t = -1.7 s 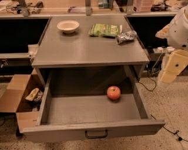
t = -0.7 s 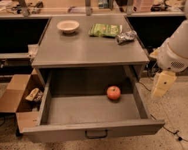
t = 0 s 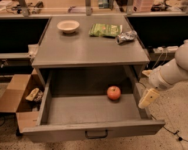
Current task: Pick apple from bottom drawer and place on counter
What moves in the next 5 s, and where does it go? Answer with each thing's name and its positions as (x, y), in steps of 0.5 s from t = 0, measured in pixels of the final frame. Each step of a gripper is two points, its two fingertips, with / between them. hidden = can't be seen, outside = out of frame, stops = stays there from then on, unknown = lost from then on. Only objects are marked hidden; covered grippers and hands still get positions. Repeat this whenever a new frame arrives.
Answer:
robot gripper with yellow fingers: (142, 72)/(140, 107) (139, 74)/(137, 108) (135, 75)/(133, 108) (131, 77)/(128, 109) (127, 78)/(124, 109) (122, 77)/(119, 108) (118, 76)/(115, 107) (116, 76)/(113, 106) (117, 76)/(113, 104) (116, 79)/(112, 102) (115, 82)/(111, 100)

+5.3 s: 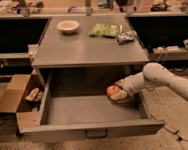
red apple: (114, 92) (116, 88) (121, 84) (124, 80) (125, 76) (124, 68) (122, 64) (122, 58) (121, 52) (118, 48) (115, 46)
robot gripper with yellow fingers: (114, 83)/(111, 98) (116, 80)/(114, 95) (120, 76)/(118, 92) (123, 72)/(121, 88) (124, 67)/(122, 84) (123, 59)/(121, 77) (122, 55)/(118, 73) (122, 50)/(117, 66) (121, 45)/(116, 59) (119, 42)/(113, 55) (116, 40)/(110, 53)

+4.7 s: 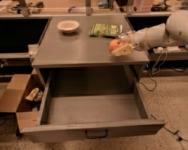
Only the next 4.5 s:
red apple: (117, 47) (114, 46) (111, 46) stops
robot gripper with yellow fingers: (118, 40)/(112, 54) (115, 40)/(109, 53) (112, 40)/(107, 52) (112, 40)/(106, 52) (111, 40)/(105, 53) (111, 40)/(104, 53) (111, 40)/(105, 53) (111, 40)/(105, 53) (112, 38)/(105, 54) (114, 35)/(105, 55)

